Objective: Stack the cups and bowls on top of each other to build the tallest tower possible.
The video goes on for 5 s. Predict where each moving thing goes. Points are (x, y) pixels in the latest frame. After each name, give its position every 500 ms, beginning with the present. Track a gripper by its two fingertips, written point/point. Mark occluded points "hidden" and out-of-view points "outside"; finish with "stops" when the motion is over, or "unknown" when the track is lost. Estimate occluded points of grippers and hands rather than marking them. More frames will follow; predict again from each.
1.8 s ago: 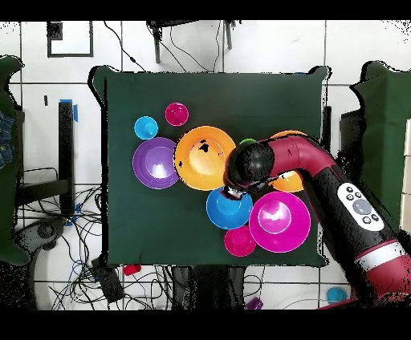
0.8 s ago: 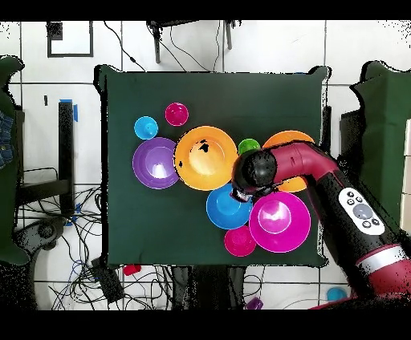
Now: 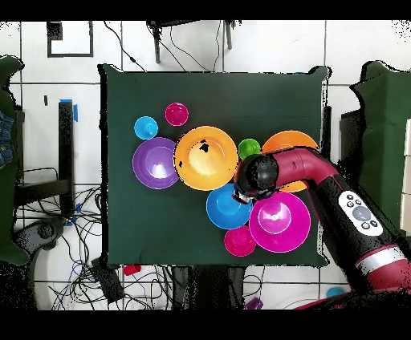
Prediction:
blue bowl: (229, 206) (229, 206) (227, 207) (227, 208) (227, 208) (227, 208) (229, 212) (228, 215) (226, 218) (224, 225) (217, 231)
large pink cup: (240, 241) (240, 241) (240, 241) (240, 241) (240, 241) (240, 241) (243, 246) (246, 250) stops
gripper: (240, 198)/(245, 188) (241, 203)/(247, 193) (238, 210)/(243, 201) (238, 210)/(243, 201) (238, 210)/(243, 201) (238, 210)/(243, 201) (238, 209)/(242, 201) (237, 205)/(237, 205) (238, 206)/(238, 205) (237, 211)/(237, 211) (230, 219)/(230, 219)

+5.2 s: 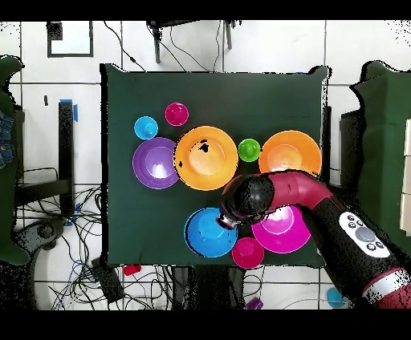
blue bowl: (212, 232) (197, 218) (188, 208) (183, 194) (184, 171) (186, 155) (194, 153) (200, 161) (201, 164) stops
gripper: (225, 218)/(225, 218) (212, 204)/(212, 204) (204, 194)/(204, 194) (198, 179)/(198, 179) (200, 158)/(200, 158) (202, 139)/(202, 139) (210, 140)/(210, 140) (216, 152)/(216, 152) (216, 153)/(216, 153) (217, 153)/(217, 153) (220, 152)/(220, 152)

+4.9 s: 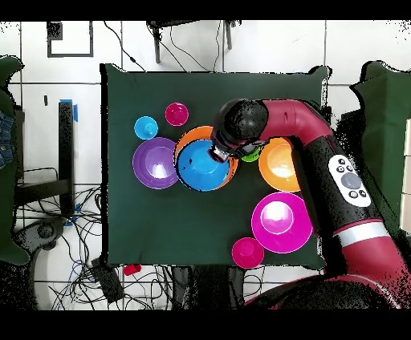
gripper: (219, 153)/(219, 153) (219, 153)/(220, 151) (216, 156)/(223, 146) (216, 155)/(224, 145) (218, 150)/(226, 141) (232, 146)/(241, 137) (236, 135)/(244, 126) (245, 122)/(252, 111) (258, 116)/(261, 103) (271, 120)/(272, 107) (280, 126)/(281, 113)

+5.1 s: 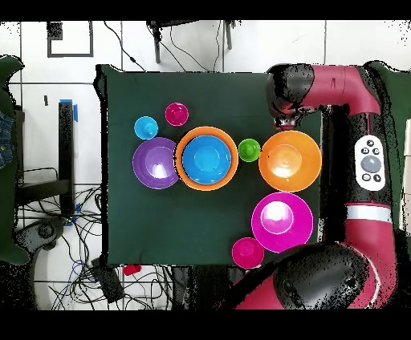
orange bowl: (290, 161) (290, 161) (290, 161) (290, 161) (290, 162) (288, 160) (286, 155) (285, 151) (285, 155) (278, 161) (261, 159)
gripper: (282, 127)/(283, 115) (288, 132)/(288, 120) (287, 138)/(288, 126) (286, 145)/(286, 135) (287, 141)/(287, 141) (290, 139)/(290, 139) (292, 133)/(292, 133) (295, 129)/(295, 129) (297, 134)/(297, 134) (287, 141)/(287, 141) (257, 134)/(257, 134)

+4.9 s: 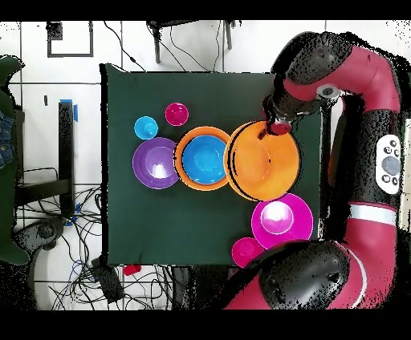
orange bowl: (263, 160) (243, 151) (225, 148) (215, 149) (203, 146) (205, 144) (214, 152) (216, 155) (215, 158) (211, 162) (205, 166)
gripper: (262, 136)/(262, 136) (238, 124)/(238, 124) (223, 122)/(223, 122) (213, 121)/(213, 121) (205, 118)/(205, 118) (212, 117)/(212, 117) (224, 126)/(224, 126) (229, 131)/(229, 131) (228, 132)/(228, 132) (223, 137)/(223, 137) (217, 143)/(217, 143)

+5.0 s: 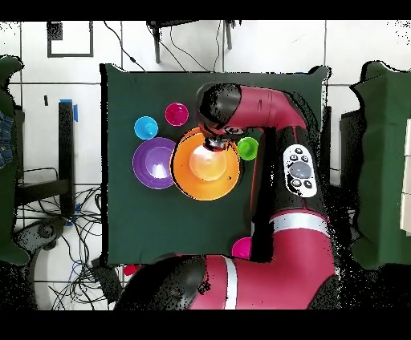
gripper: (217, 144)/(217, 144) (216, 147)/(216, 147) (214, 147)/(214, 147) (210, 146)/(210, 146) (206, 146)/(209, 134) (204, 138)/(207, 126) (198, 136)/(201, 124) (192, 131)/(195, 119) (182, 115)/(186, 103) (155, 119)/(162, 108) (139, 131)/(148, 123)

